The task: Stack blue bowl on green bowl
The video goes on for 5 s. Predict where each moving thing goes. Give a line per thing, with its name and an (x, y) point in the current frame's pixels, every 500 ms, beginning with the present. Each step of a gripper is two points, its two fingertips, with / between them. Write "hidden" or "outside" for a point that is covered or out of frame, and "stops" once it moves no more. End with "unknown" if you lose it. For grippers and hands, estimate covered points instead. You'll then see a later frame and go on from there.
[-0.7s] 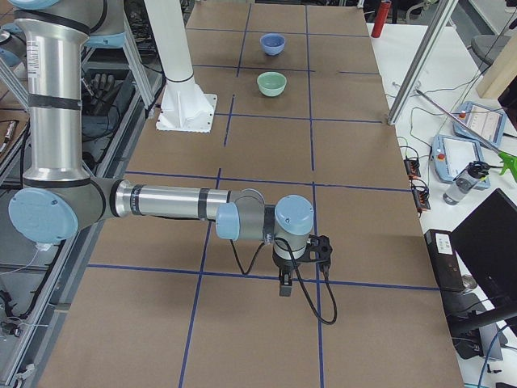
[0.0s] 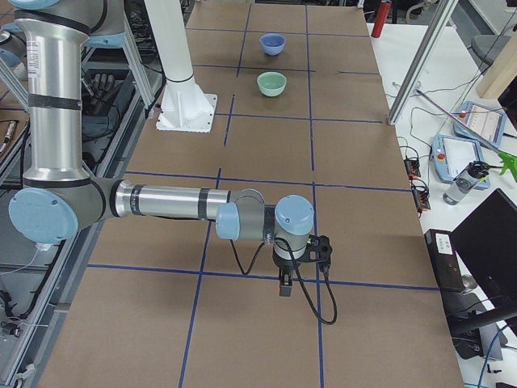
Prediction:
blue bowl: (272, 44) (272, 44) (272, 44) (274, 44) (278, 41) (282, 41) (281, 60) (276, 70) (274, 75) (273, 79) (273, 81)
left gripper: outside outside outside (278, 38)/(278, 35) (279, 34)/(279, 32) (281, 34)/(281, 31) (276, 53)/(276, 50) (271, 62)/(271, 59) (270, 67)/(269, 65) (271, 71)/(270, 68) (273, 61)/(272, 59)

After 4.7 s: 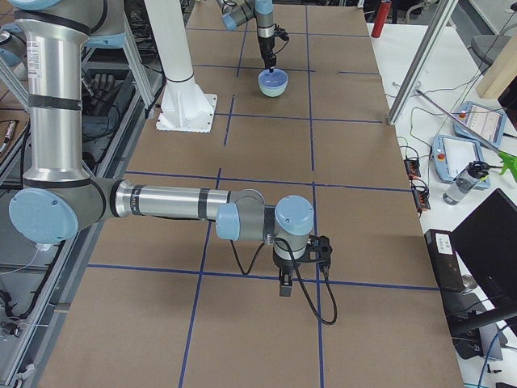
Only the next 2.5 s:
left gripper: (271, 73)/(271, 70) (274, 50)/(274, 47) (277, 27)/(277, 24) (279, 11)/(279, 8) outside outside

